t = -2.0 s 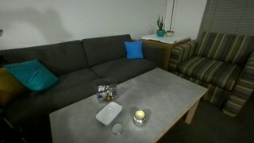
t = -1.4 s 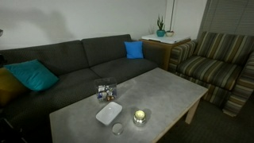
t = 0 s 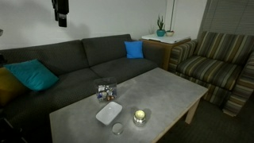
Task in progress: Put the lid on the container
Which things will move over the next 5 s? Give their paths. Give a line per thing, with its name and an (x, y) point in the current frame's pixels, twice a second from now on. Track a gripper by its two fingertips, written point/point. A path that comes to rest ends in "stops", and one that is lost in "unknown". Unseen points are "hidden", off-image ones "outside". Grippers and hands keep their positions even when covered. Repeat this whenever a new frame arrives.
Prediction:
gripper: (66, 26)/(61, 21) (81, 48)/(78, 41) (84, 74)/(81, 66) (86, 75)/(83, 67) (103, 83)/(95, 77) (108, 102)/(99, 95) (109, 106)/(100, 99) (111, 104)/(102, 97) (119, 103)/(109, 99) (120, 108)/(109, 104) (121, 110)/(110, 105)

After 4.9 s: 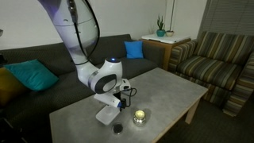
white rectangular lid: (109, 113) (109, 113) (109, 113) (109, 113) (109, 113) (110, 113) (110, 112) (111, 109) (110, 93) (107, 78) (95, 67)
gripper: (121, 109)/(109, 105) (113, 114)/(103, 108) (114, 111)/(105, 105) (115, 111)/(105, 106) (116, 112)/(107, 107) (114, 110)/(109, 106) (115, 111)/(110, 107) (117, 108)/(113, 104) (121, 94)/(117, 89) (113, 77)/(110, 73) (98, 65)/(96, 62)

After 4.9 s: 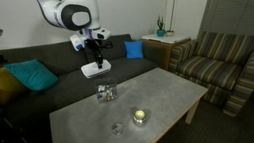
white rectangular lid: (96, 69) (92, 63) (99, 67) (104, 73) (108, 77) (107, 78) (106, 82) (105, 84) stops
gripper: (101, 68)/(99, 64) (96, 62)/(95, 58) (103, 67)/(102, 63) (108, 74)/(108, 70) (111, 78)/(111, 74) (111, 79)/(110, 74) (109, 80)/(109, 76) (108, 84)/(108, 80) (107, 86)/(106, 80) (106, 87)/(105, 80) (106, 84)/(104, 77)

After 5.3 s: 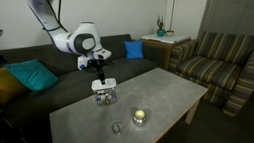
white rectangular lid: (104, 85) (104, 85) (104, 85) (105, 84) (106, 83) (106, 83) (106, 83) (106, 83) (107, 83) (108, 83) (109, 82)
clear plastic container with candies: (105, 93) (105, 93) (105, 93) (106, 92) (107, 92) (107, 92) (107, 92) (107, 92) (107, 91) (109, 91) (110, 90)
gripper: (104, 84)/(102, 78) (104, 81)/(103, 79) (102, 81)/(102, 81) (104, 84)/(104, 84) (105, 83)/(105, 83) (105, 81)/(105, 81) (102, 79)/(102, 79) (104, 78)/(104, 77) (106, 81)/(106, 80) (108, 81)/(108, 81) (109, 81)/(109, 81)

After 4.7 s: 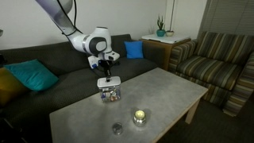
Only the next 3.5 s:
gripper: (109, 81)/(109, 81) (109, 81)/(109, 81) (112, 80)/(112, 80) (113, 79)/(113, 79) (112, 74)/(112, 74) (109, 72)/(109, 72) (108, 74)/(105, 70) (107, 74)/(102, 69)

